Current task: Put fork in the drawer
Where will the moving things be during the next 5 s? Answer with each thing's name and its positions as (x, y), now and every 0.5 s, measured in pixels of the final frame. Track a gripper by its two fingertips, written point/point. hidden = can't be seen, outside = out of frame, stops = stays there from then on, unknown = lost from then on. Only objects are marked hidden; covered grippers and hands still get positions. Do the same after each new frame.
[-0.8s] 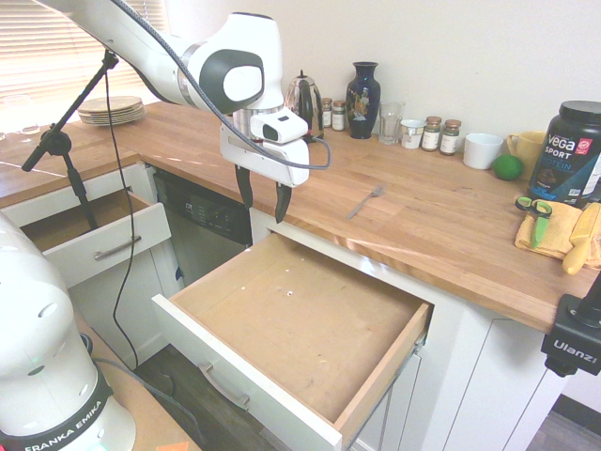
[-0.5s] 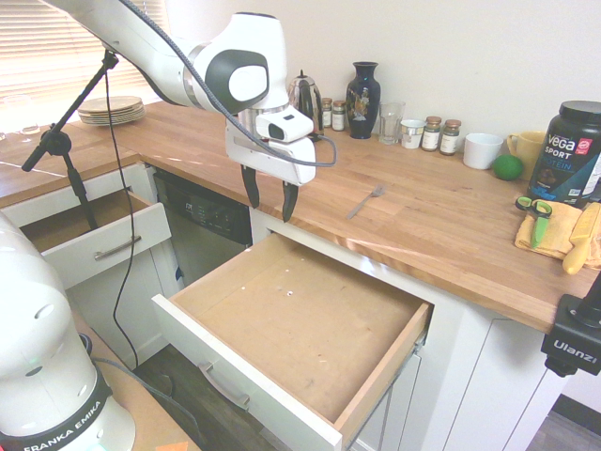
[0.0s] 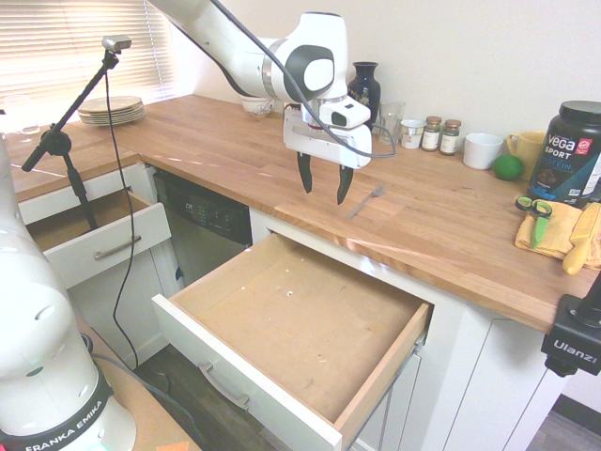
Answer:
silver metal fork: (365, 201) (365, 201) (365, 201) (365, 201) (365, 201) (365, 201) (365, 201) (365, 200) (365, 197) (365, 194) (366, 187)
gripper: (341, 200)/(313, 190) (361, 190)/(333, 180) (373, 191)/(344, 182) (387, 198)/(359, 190) (391, 199)/(363, 190) (389, 200)/(360, 191) (385, 199)/(362, 192) (381, 198)/(366, 193) (373, 195)/(372, 195) (370, 193)/(370, 193) (373, 180)/(373, 180)

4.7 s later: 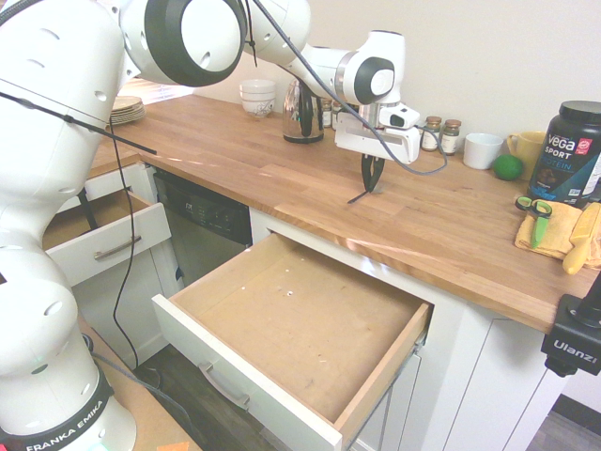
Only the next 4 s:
silver metal fork: (365, 193) (367, 184) (369, 175) (355, 178) (318, 199) (280, 234) (284, 253) (288, 290) (289, 315)
gripper: (371, 186)/(371, 186) (373, 178)/(373, 178) (374, 170)/(374, 170) (359, 175)/(359, 175) (324, 198)/(324, 198) (290, 230)/(290, 230) (293, 251)/(293, 251) (297, 290)/(297, 290) (294, 312)/(294, 312)

